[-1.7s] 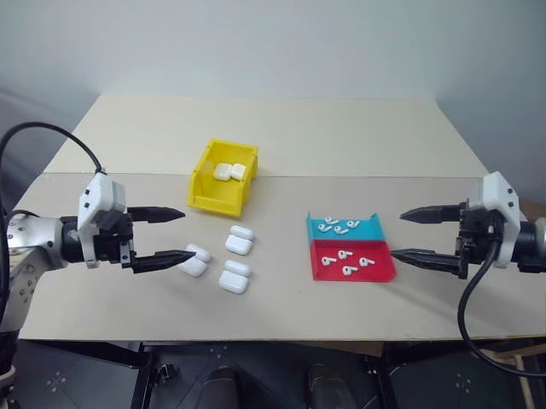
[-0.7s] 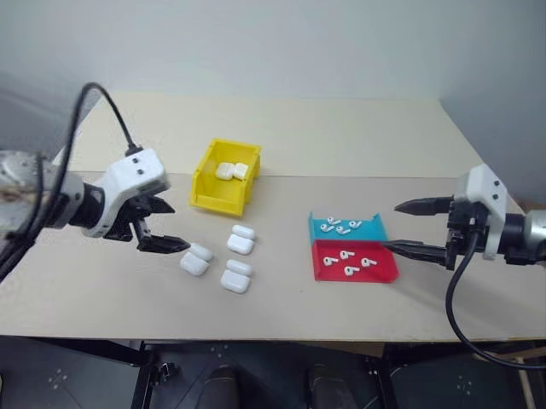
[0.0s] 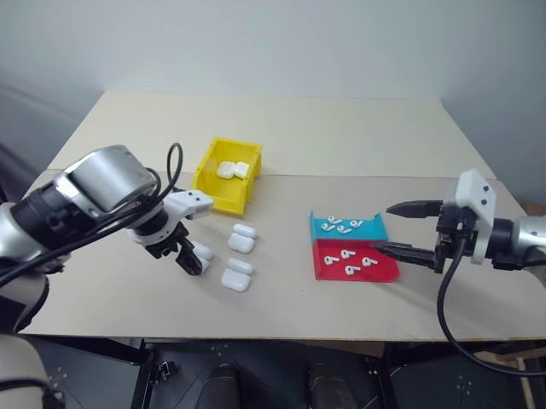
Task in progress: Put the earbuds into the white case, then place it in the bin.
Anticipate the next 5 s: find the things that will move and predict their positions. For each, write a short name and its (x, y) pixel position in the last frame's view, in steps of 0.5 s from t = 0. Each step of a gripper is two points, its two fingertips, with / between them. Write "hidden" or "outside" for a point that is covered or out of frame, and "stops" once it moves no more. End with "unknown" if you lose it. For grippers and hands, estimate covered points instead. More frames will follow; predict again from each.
white earbud case: (196, 260) (196, 260) (196, 260) (197, 259) (189, 245) (219, 195) (258, 184) (275, 211) (280, 220) (283, 226) (284, 221)
white earbud: (369, 262) (369, 262) (369, 262) (369, 262) (369, 262) (369, 262) (369, 262) (369, 262) (369, 262) (369, 262) (371, 247)
left gripper: (184, 236)/(200, 273) (186, 244)/(207, 274) (187, 251)/(213, 274) (188, 252)/(212, 271) (182, 239)/(202, 260) (216, 189)/(239, 215) (258, 176)/(276, 210) (276, 198)/(288, 240) (281, 205)/(293, 249) (284, 210)/(296, 256) (285, 206)/(297, 252)
right gripper: (386, 210)/(371, 245) (387, 210)/(373, 246) (388, 212)/(374, 248) (387, 217)/(373, 252) (386, 219)/(373, 254) (379, 219)/(370, 256) (374, 229)/(369, 259) (374, 244)/(373, 264) (372, 248)/(371, 266) (371, 253)/(370, 267) (373, 242)/(371, 251)

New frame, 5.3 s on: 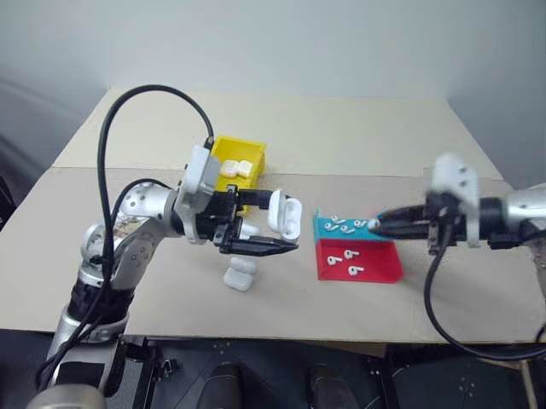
white earbud case: (286, 215) (313, 195) (317, 193) (315, 192) (316, 189) (306, 187) (291, 187) (282, 188) (279, 190) stops
white earbud: (375, 225) (345, 157) (327, 171) (321, 174) (322, 179) (312, 180) (295, 179) (286, 180) (283, 181) stops
white earbud: (344, 229) (344, 229) (344, 229) (344, 229) (344, 229) (344, 229) (344, 229) (344, 229) (344, 229) (341, 228) (337, 217)
left gripper: (288, 199)/(299, 246) (314, 184)/(324, 227) (318, 182)/(329, 225) (317, 181)/(327, 225) (317, 179)/(327, 222) (307, 177)/(319, 218) (291, 177)/(305, 215) (284, 179)/(298, 216) (280, 180)/(296, 217) stops
right gripper: (375, 220)/(371, 229) (344, 153)/(336, 163) (327, 166)/(319, 177) (321, 169)/(313, 180) (329, 166)/(316, 200) (344, 166)/(333, 203) (345, 192)/(344, 213) (341, 209)/(345, 226) (338, 217)/(345, 232) (339, 222)/(341, 232) (336, 211)/(336, 222)

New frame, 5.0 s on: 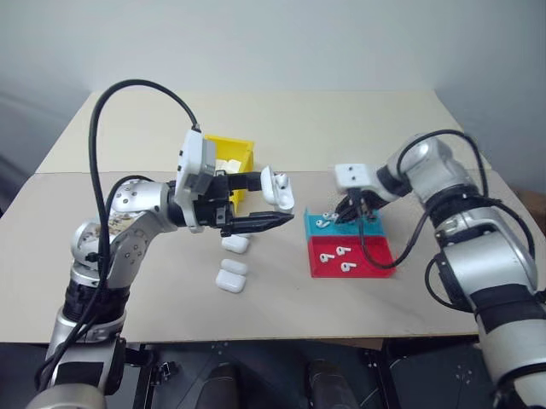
white earbud case: (277, 189) (296, 181) (311, 175) (312, 175) (313, 175) (313, 176) (328, 194) (329, 194) (304, 161) (217, 153) (229, 173)
white earbud: (282, 180) (301, 172) (315, 167) (316, 167) (317, 168) (318, 168) (332, 187) hidden hidden hidden hidden
white earbud: (337, 217) (367, 158) (327, 162) (324, 169) (322, 177) (321, 183) (334, 203) hidden hidden hidden hidden
left gripper: (279, 180)/(294, 216) (297, 170)/(311, 210) (312, 166)/(326, 204) (313, 166)/(326, 204) (313, 167)/(326, 204) (314, 167)/(328, 203) (328, 185)/(338, 217) (327, 181)/(337, 214) (300, 153)/(317, 181) (210, 150)/(233, 159) (215, 157)/(246, 162)
right gripper: (336, 211)/(336, 222) (369, 153)/(360, 164) (328, 159)/(319, 170) (333, 163)/(324, 177) (338, 167)/(329, 184) (345, 160)/(339, 173) (302, 158)/(301, 163) (305, 184)/(304, 189) (340, 146)/(340, 149) (343, 185)/(342, 188) (335, 189)/(334, 193)

